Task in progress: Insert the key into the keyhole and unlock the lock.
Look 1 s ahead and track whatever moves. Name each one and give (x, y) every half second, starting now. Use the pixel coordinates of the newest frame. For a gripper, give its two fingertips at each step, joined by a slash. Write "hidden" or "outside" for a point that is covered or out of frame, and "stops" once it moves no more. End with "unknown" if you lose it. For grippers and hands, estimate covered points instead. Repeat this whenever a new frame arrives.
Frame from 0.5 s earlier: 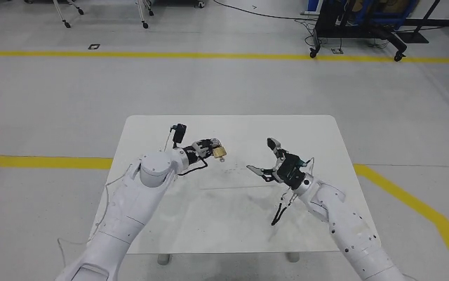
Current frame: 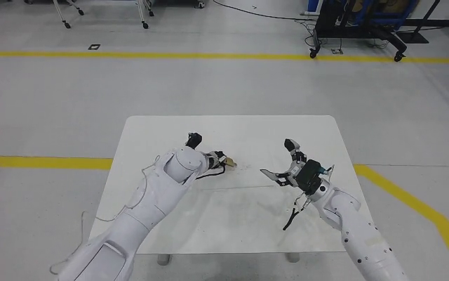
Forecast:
robot's left gripper: (225, 158)/(225, 157) (219, 171)/(235, 155) (193, 148)/(217, 136)
robot's right gripper: (260, 172)/(288, 138) (260, 172)/(288, 138) (268, 164)/(297, 133)

